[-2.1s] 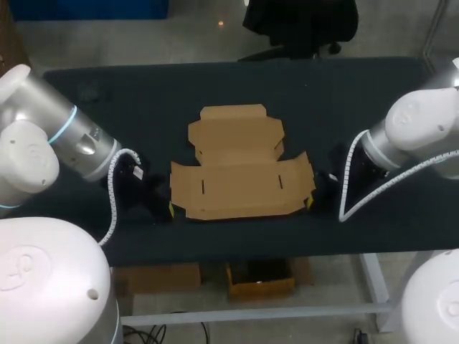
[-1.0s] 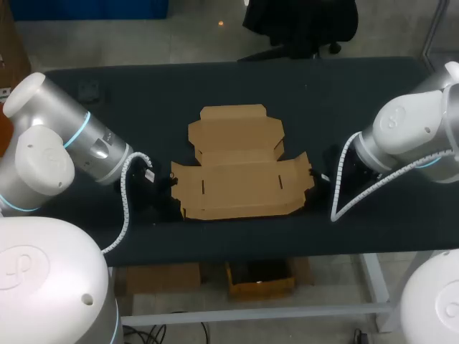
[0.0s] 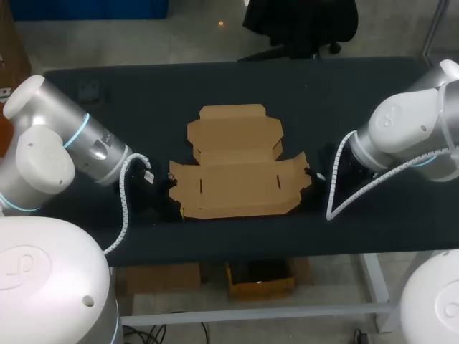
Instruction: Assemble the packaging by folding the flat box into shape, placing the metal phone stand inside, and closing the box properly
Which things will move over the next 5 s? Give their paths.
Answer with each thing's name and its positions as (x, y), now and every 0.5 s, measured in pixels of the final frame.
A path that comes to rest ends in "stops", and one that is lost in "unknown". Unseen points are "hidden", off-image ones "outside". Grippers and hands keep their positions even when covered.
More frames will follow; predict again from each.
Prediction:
robot's left gripper: (179, 216) (181, 216) (184, 212) (187, 210) (192, 207) (197, 207) (204, 208) (209, 207) (210, 207) (212, 209) (212, 211)
robot's right gripper: (303, 205) (303, 204) (301, 203) (300, 202) (298, 200) (296, 199) (291, 198) (287, 200) (286, 204) (284, 207) (283, 208)

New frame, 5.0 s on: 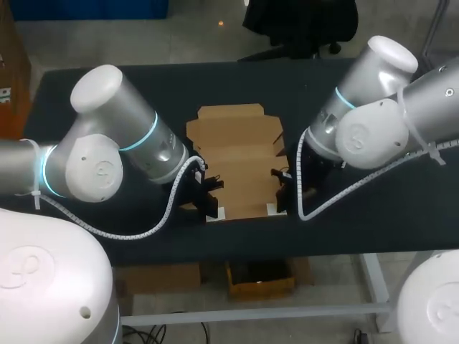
robot's left gripper: (212, 211) (206, 205) (190, 189) (176, 173) (166, 163) (153, 152) (153, 152) (153, 141) (150, 124) (151, 111) (152, 106)
robot's right gripper: (283, 208) (293, 203) (317, 194) (336, 176) (344, 166) (357, 161) (357, 160) (352, 146) (336, 130) (319, 124) (315, 126)

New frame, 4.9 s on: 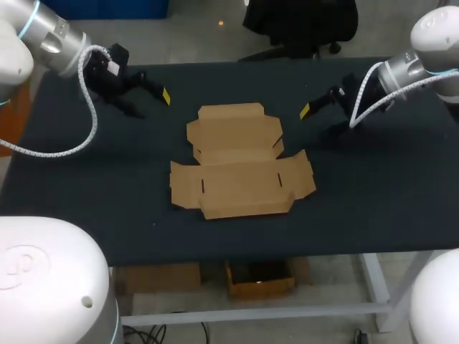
brown cardboard box: (240, 165) (240, 165) (240, 165) (240, 165) (240, 165) (239, 165) (238, 163) (240, 158) (243, 151) (247, 144) (249, 139)
robot's left gripper: (152, 106) (156, 106) (157, 107) (155, 106) (151, 108) (145, 110) (142, 113) (149, 113) (161, 108) (165, 110) (166, 111)
robot's right gripper: (315, 126) (306, 124) (295, 123) (290, 128) (283, 128) (277, 130) (273, 129) (277, 124) (283, 112) (288, 105) (289, 100)

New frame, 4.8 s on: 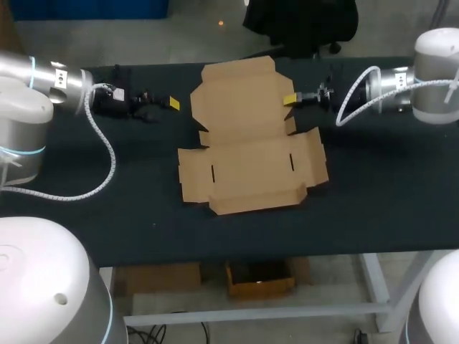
brown cardboard box: (249, 140) (248, 138) (248, 135) (246, 131) (244, 129) (243, 128) (243, 126) (245, 124) (241, 114) (245, 106) (247, 99)
robot's left gripper: (166, 111) (169, 108) (182, 103) (195, 101) (208, 97) (214, 98) (217, 97) (218, 96) (214, 88) (218, 81) (221, 73)
robot's right gripper: (289, 102) (289, 98) (290, 97) (288, 94) (286, 92) (285, 91) (285, 90) (287, 89) (306, 91) (329, 106) (332, 123)

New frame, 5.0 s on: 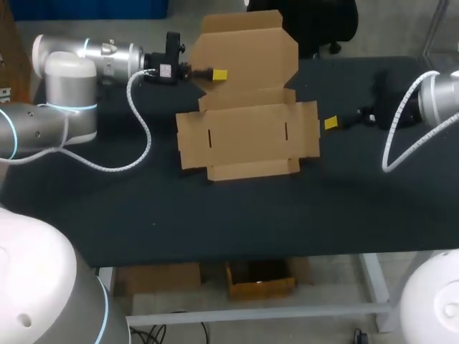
brown cardboard box: (247, 99) (247, 98) (247, 98) (251, 99) (256, 95) (258, 92) (257, 96) (256, 100) (255, 102) stops
robot's left gripper: (221, 73) (221, 72) (221, 72) (225, 73) (230, 71) (232, 70) (233, 79) (230, 80) (231, 81) (231, 82) (228, 83)
robot's right gripper: (332, 123) (329, 134) (323, 135) (320, 163) (328, 180) (329, 183) (329, 186) (328, 187) (324, 186) (316, 185) (309, 182)

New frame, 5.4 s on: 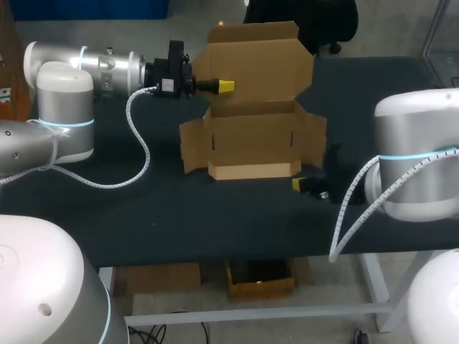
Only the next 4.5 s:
robot's left gripper: (228, 83) (228, 83) (228, 83) (228, 83) (228, 83) (228, 83) (228, 83) (228, 83) (228, 86) (228, 94)
robot's right gripper: (301, 183) (296, 184) (283, 182) (267, 180) (259, 177) stops

